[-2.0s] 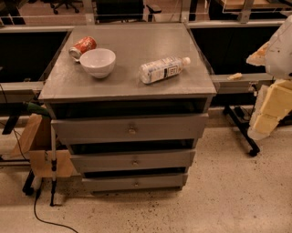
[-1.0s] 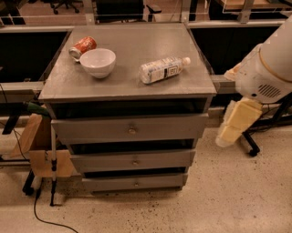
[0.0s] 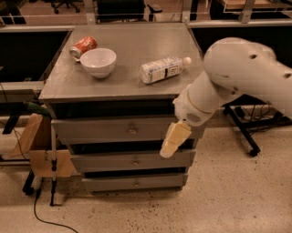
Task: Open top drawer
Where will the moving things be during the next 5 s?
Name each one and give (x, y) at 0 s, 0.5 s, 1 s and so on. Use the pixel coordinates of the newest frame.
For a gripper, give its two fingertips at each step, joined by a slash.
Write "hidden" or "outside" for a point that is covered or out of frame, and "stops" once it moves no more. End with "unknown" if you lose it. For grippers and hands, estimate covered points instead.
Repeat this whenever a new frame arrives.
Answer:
grey top drawer: (130, 105) (130, 105) (130, 105) (130, 105) (130, 105) (130, 105) (130, 105) (130, 106) (130, 109) (130, 114) (130, 116)
robot gripper: (174, 101)/(165, 155) (167, 104)/(158, 157) (160, 107)/(151, 158) (147, 107)/(140, 156) (136, 107)/(130, 152) (139, 109)/(131, 149) (141, 109)/(131, 148) (139, 114)/(132, 142) (137, 120)/(135, 131) (137, 126)/(136, 137) (138, 128)/(136, 140)

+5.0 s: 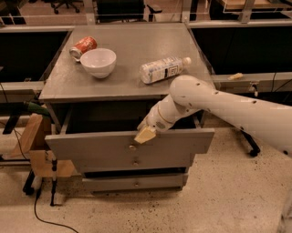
grey top drawer: (130, 116) (130, 117) (130, 117) (130, 120) (130, 124) (129, 128) (129, 132) (129, 134) (129, 136) (130, 138) (130, 138)
robot gripper: (138, 128)/(136, 140) (142, 130)/(140, 142) (150, 127)/(144, 152) (159, 128)/(148, 173) (160, 133)/(151, 176) (159, 141)/(153, 170) (157, 149)/(155, 165) (158, 152)/(156, 167) (159, 154)/(157, 170) (162, 156)/(159, 177) (165, 147)/(161, 188)

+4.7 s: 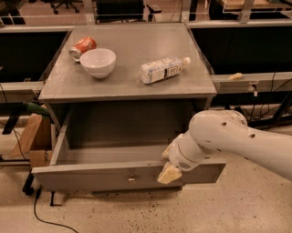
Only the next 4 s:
grey top drawer: (130, 138) (130, 138) (130, 138) (129, 140) (129, 146) (129, 152) (129, 154) (129, 157) (129, 159)
robot gripper: (163, 156)/(160, 181) (167, 143)/(161, 191) (169, 145)/(163, 196) (170, 155)/(166, 195) (169, 168)/(168, 185) (172, 176)/(171, 194) (173, 179)/(173, 198) (175, 181)/(175, 204) (179, 180)/(179, 213)

